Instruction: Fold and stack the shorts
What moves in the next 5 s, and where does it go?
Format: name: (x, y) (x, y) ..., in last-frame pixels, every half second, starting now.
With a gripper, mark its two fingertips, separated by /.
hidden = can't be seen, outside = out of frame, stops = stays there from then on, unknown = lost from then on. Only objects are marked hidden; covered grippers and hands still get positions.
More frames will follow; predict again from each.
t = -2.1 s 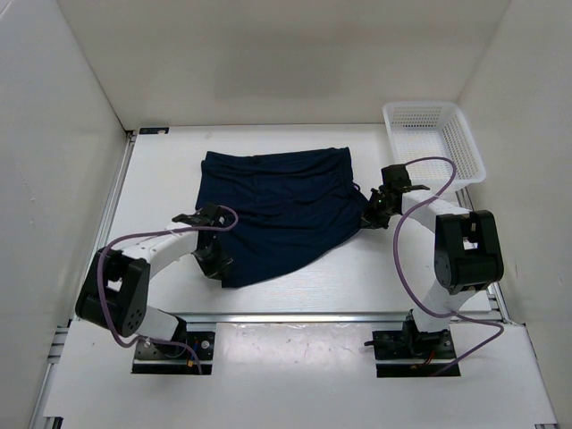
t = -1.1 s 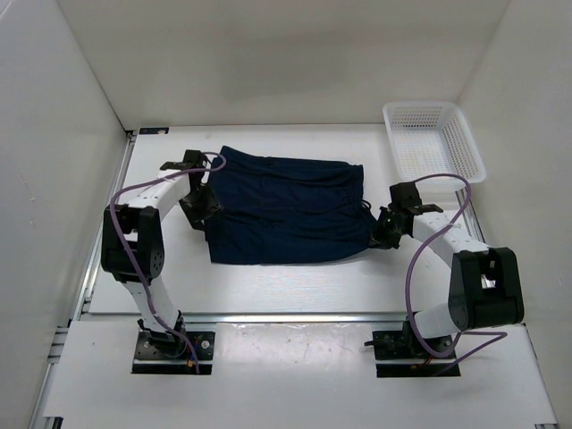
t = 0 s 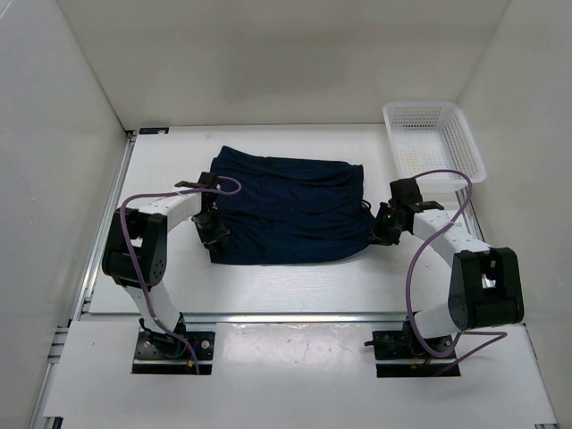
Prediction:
navy blue shorts: (286, 209) (286, 209) (286, 209) (286, 209) (286, 209) (286, 209) (287, 211) (287, 212) (290, 219) (288, 214) (285, 195)
robot's left gripper: (220, 252)/(225, 250) (218, 249)/(218, 249) (212, 255)/(227, 248) (225, 249)/(225, 249) (223, 248)/(228, 245) (226, 250)/(226, 250) (217, 249)/(217, 249) (214, 260)/(214, 260) (208, 265)/(208, 265) (210, 192)/(210, 192) (210, 160)/(210, 160)
robot's right gripper: (367, 239)/(371, 241) (367, 238)/(371, 240) (368, 237)/(372, 239) (368, 237)/(372, 239) (368, 238)/(372, 240) (368, 239)/(372, 241) (369, 238)/(373, 240) (365, 240)/(370, 243) (378, 247)/(378, 247) (386, 225)/(386, 225) (371, 177)/(371, 177)

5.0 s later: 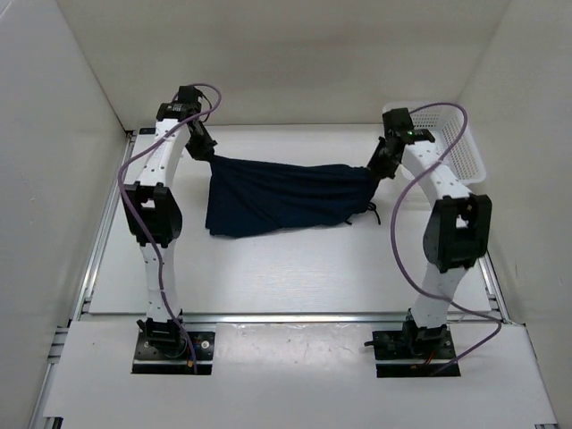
navy blue shorts: (285, 195) (282, 191) (282, 191) (282, 198) (287, 223) (290, 241) (290, 241) (290, 241) (290, 240) (288, 225) (288, 226)
robot's left gripper: (210, 160)/(210, 160) (194, 180)/(214, 168) (211, 219)/(234, 208) (221, 214)/(221, 214) (210, 242)/(210, 242) (204, 230)/(220, 222) (219, 223)/(239, 216) (226, 210)/(236, 206) (230, 206)/(230, 206) (224, 184)/(227, 183) (211, 198)/(229, 191)
robot's right gripper: (371, 177)/(371, 177) (361, 170)/(381, 180) (354, 196)/(375, 206) (350, 193)/(350, 193) (374, 253)/(374, 253) (375, 240)/(389, 246) (377, 238)/(377, 238) (377, 235)/(377, 235) (377, 227)/(377, 227) (373, 206)/(375, 207) (381, 190)/(381, 190)

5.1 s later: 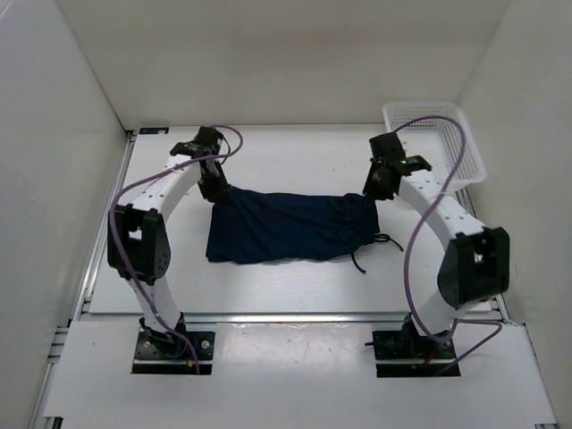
navy blue shorts: (288, 226) (288, 226) (290, 226) (289, 226) (290, 226) (302, 225) (288, 224) (276, 228) (258, 229) stops
robot's left gripper: (223, 202)/(225, 202) (222, 221)/(222, 220) (218, 214)/(223, 213) (215, 214)/(220, 212) (208, 229)/(208, 229) (231, 236)/(231, 236) (234, 237)/(234, 237) (233, 237)/(233, 237) (201, 221)/(207, 216) (219, 212)/(242, 204) (241, 217)/(241, 217)
robot's right gripper: (371, 196)/(371, 196) (361, 221)/(364, 221) (368, 216)/(393, 227) (358, 234)/(375, 242) (367, 233)/(370, 235) (375, 202)/(379, 203) (321, 192)/(325, 191) (289, 204)/(293, 203) (238, 216)/(256, 212) (294, 215)/(310, 215) (309, 222)/(325, 223)

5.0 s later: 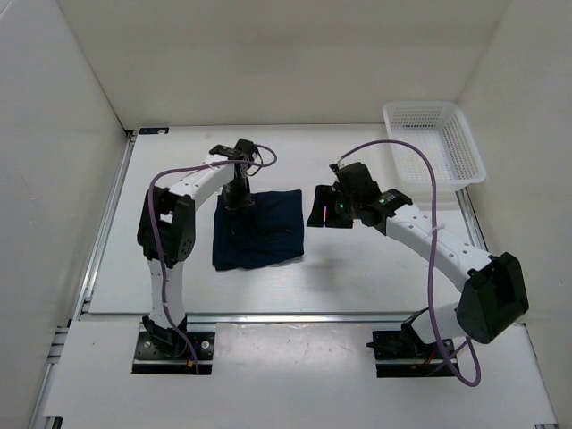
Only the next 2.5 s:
navy blue shorts: (258, 229) (238, 225) (225, 232) (226, 233) (245, 240) (262, 243)
robot's left gripper: (242, 218)/(242, 218) (217, 210)/(219, 209) (196, 234)/(202, 230) (195, 234)/(200, 231) (210, 246)/(224, 240) (204, 216)/(230, 208)
robot's right gripper: (308, 223)/(325, 224) (313, 224)/(331, 225) (269, 228)/(288, 228) (256, 232)/(258, 232) (286, 240)/(286, 240) (309, 223)/(338, 224)

